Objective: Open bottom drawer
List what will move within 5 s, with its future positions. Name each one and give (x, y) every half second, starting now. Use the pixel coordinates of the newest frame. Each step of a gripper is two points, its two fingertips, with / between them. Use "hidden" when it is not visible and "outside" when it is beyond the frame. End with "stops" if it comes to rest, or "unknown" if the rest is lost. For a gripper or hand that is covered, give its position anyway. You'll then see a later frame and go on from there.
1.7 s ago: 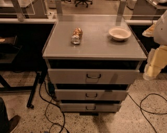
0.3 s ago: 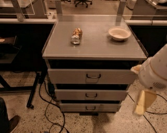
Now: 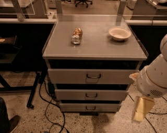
robot gripper: (130, 76)/(136, 121) (125, 84)/(131, 128) (122, 92)/(126, 132) (120, 98)/(123, 132) (118, 104)/(121, 132) (115, 110)/(117, 132) (114, 112)/(115, 132) (112, 115)/(114, 132) (109, 116)/(109, 132) (109, 117)/(110, 132) (108, 115)/(107, 132)

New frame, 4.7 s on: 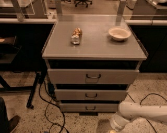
robot gripper: (110, 117)/(110, 132) (107, 114)/(106, 131) (104, 110)/(101, 129) (102, 107)/(99, 128) (101, 108)/(98, 129) (101, 103)/(96, 122) (101, 101)/(96, 119) (102, 101)/(97, 119) (104, 101)/(98, 119) (105, 102)/(99, 120) (105, 102)/(100, 121)

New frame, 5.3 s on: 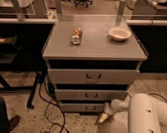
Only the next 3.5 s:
gray drawer with metal handle: (90, 107) (90, 108) (90, 109) (90, 111) (90, 113) (90, 115) (90, 116) (90, 118)
robot gripper: (105, 103)/(100, 122) (105, 104)/(100, 124) (105, 107)/(101, 126) (105, 110)/(102, 128) (107, 113)/(105, 132) (108, 115)/(106, 132) (110, 118)/(109, 132) (112, 121)/(111, 132)

